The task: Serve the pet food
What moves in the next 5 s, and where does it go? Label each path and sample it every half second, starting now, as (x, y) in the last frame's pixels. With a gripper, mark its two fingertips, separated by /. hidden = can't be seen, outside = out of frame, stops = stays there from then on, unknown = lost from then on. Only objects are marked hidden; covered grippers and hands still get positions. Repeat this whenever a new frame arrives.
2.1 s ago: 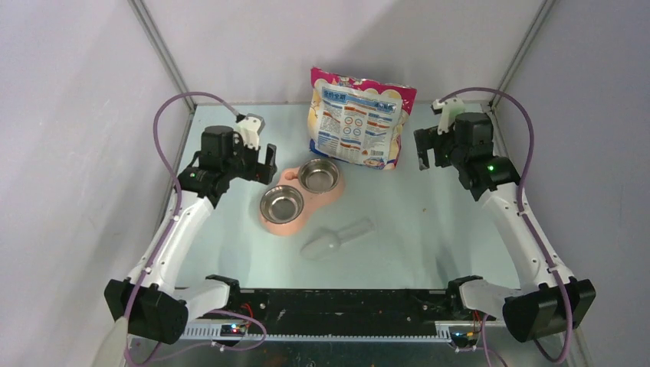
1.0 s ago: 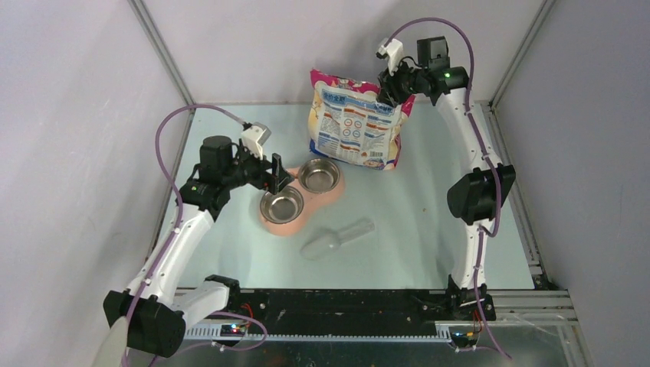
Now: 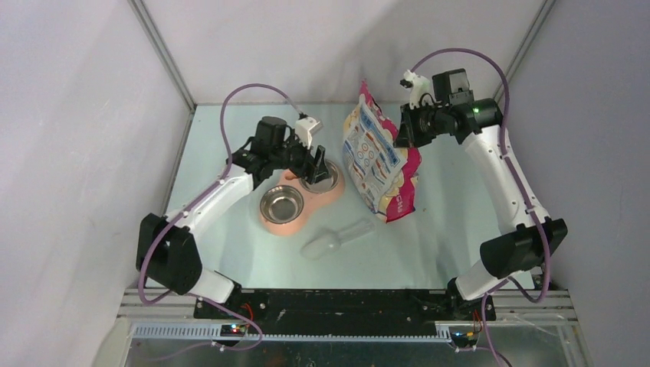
pink double pet bowl: (302, 196) (300, 192) (299, 188) (295, 183) stops
robot's left gripper: (316, 162)/(331, 174) (321, 189)/(330, 200) (321, 184)/(334, 197) (321, 159)/(335, 173) (313, 101)/(333, 110) (330, 113)/(346, 120) (337, 116)/(353, 124) (338, 116)/(354, 125) (339, 117)/(355, 126) (342, 119)/(358, 130) (358, 121)/(372, 134)
robot's right gripper: (395, 144)/(395, 144) (398, 112)/(411, 109) (410, 105)/(422, 105) (411, 104)/(421, 103) (379, 106)/(385, 105) (378, 103)/(380, 103) (384, 112)/(387, 111) (412, 132)/(416, 130) (415, 145)/(421, 143) (413, 147)/(417, 145) (409, 148)/(413, 146)

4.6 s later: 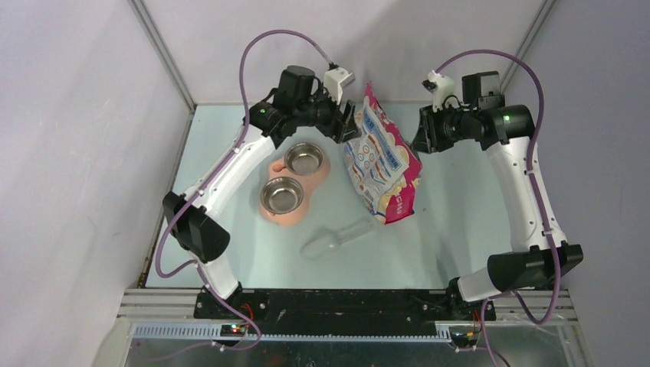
robot's left gripper: (347, 121)/(361, 134) (360, 116)/(375, 126) (373, 120)/(389, 124) (382, 130)/(397, 134) (348, 137)/(363, 143) (349, 128)/(359, 152) (374, 110)/(374, 141) (389, 114)/(385, 141) (388, 124)/(382, 149) (376, 133)/(376, 133) (346, 78)/(346, 78)
robot's right gripper: (411, 148)/(415, 146) (407, 146)/(410, 145) (396, 145)/(400, 144) (389, 147)/(393, 147) (379, 131)/(387, 129) (373, 122)/(381, 120) (392, 139)/(392, 139) (393, 140)/(393, 140) (400, 137)/(400, 137) (401, 134)/(401, 134) (418, 132)/(418, 132)

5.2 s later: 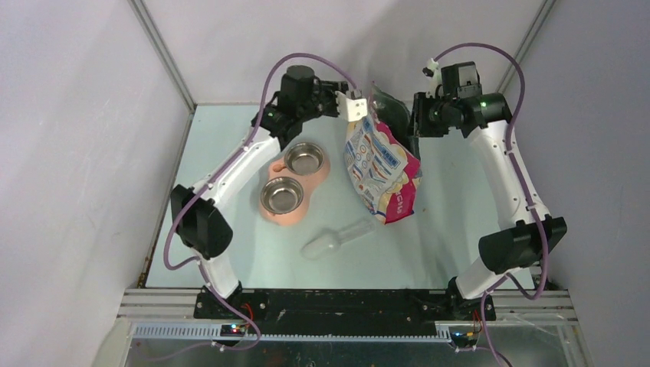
robot's left gripper: (344, 84)/(345, 94) (353, 72)/(373, 78) (369, 115)/(371, 115) (362, 105)/(362, 105) (367, 77)/(383, 84) (309, 109)/(325, 121) (304, 172)/(316, 191) (317, 206)/(325, 228) (347, 212)/(354, 234) (357, 224)/(363, 238) (349, 218)/(354, 230)
robot's right gripper: (407, 133)/(414, 134) (398, 118)/(405, 118) (398, 118)/(398, 118) (416, 110)/(416, 110) (406, 104)/(416, 103) (395, 95)/(395, 95) (359, 131)/(368, 123) (399, 94)/(432, 73) (455, 85)/(486, 76) (458, 91)/(488, 86) (448, 73)/(477, 68)

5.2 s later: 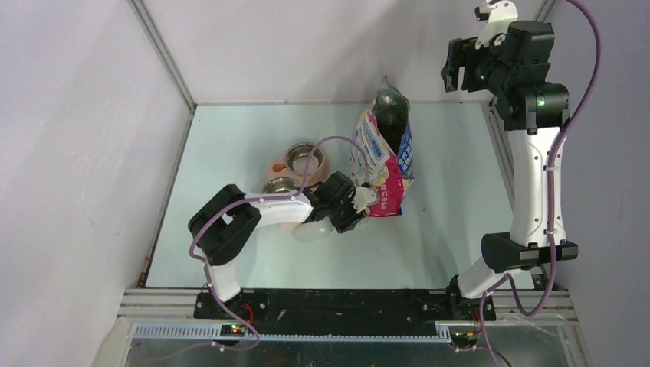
clear plastic scoop: (328, 225) (314, 218) (305, 168) (297, 127) (291, 108) (291, 93) (291, 91) (290, 90) (307, 92) (336, 95) (337, 136)
robot's left gripper: (348, 217)/(353, 227) (336, 214)/(338, 216) (330, 152)/(331, 154) (313, 95)/(314, 98) (309, 79)/(310, 81) (303, 61)/(303, 61) (300, 54)/(300, 55) (301, 53)/(301, 54) (302, 58)/(304, 64) (286, 85)/(301, 93) (292, 103)/(308, 112)
robot's right gripper: (443, 71)/(473, 65) (442, 73)/(472, 66) (428, 79)/(455, 72) (386, 91)/(406, 79) (333, 102)/(346, 88) (305, 96)/(313, 83) (289, 108)/(293, 97) (283, 114)/(284, 106) (296, 107)/(296, 107) (339, 109)/(339, 109) (341, 142)/(341, 142)

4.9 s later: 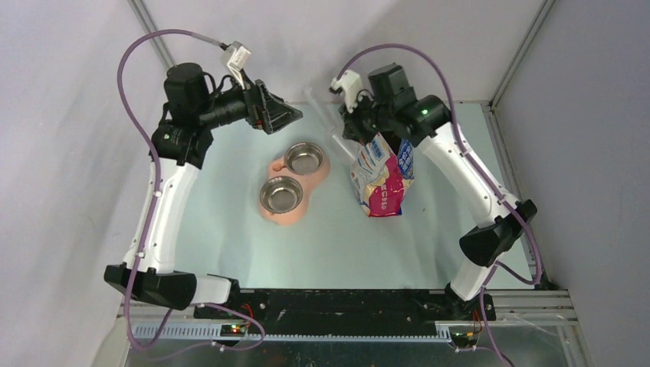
clear plastic scoop: (334, 129) (343, 152) (339, 157) (339, 152) (342, 152) (343, 154) (335, 153) (327, 152) stops
robot's left gripper: (285, 101)/(302, 112) (301, 118)/(308, 119) (304, 128)/(306, 128) (306, 128)/(306, 127) (305, 125)/(304, 124) (297, 127)/(302, 126) (298, 139)/(305, 135) (303, 127)/(308, 120) stops
robot's right gripper: (344, 135)/(344, 135) (342, 142)/(342, 142) (338, 153)/(343, 143) (339, 157)/(343, 144) (337, 145)/(337, 145) (341, 151)/(341, 150) (334, 148)/(334, 147) (323, 150)/(323, 149) (324, 143)/(324, 143) stops

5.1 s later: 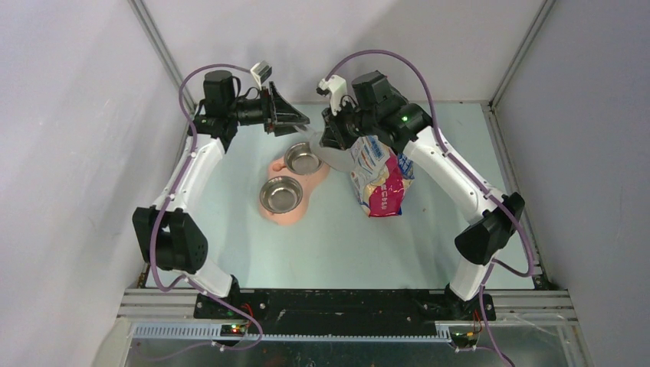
colorful pet food bag: (384, 152) (384, 152) (383, 152) (382, 151) (375, 152) stops
clear plastic scoop: (327, 147) (324, 149) (319, 136) (319, 114) (329, 104) (343, 114) (357, 135) (366, 141) (369, 129) (364, 117) (357, 112)
robot's left gripper: (308, 127)/(310, 120) (309, 126)/(310, 123) (313, 110)/(316, 111) (311, 97)/(315, 99) (314, 77)/(318, 80) (336, 101)/(341, 102) (350, 127)/(355, 130) (355, 139)/(360, 142) (374, 136)/(377, 137) (363, 116)/(366, 114) (345, 98)/(346, 94)
robot's right gripper: (322, 143)/(322, 142) (321, 146)/(326, 139) (393, 100)/(415, 91) (410, 111)/(411, 111) (378, 105)/(378, 105) (367, 107)/(367, 107) (367, 106)/(367, 106) (376, 104)/(376, 104) (384, 105)/(384, 105) (387, 105)/(387, 105) (392, 105)/(394, 105)

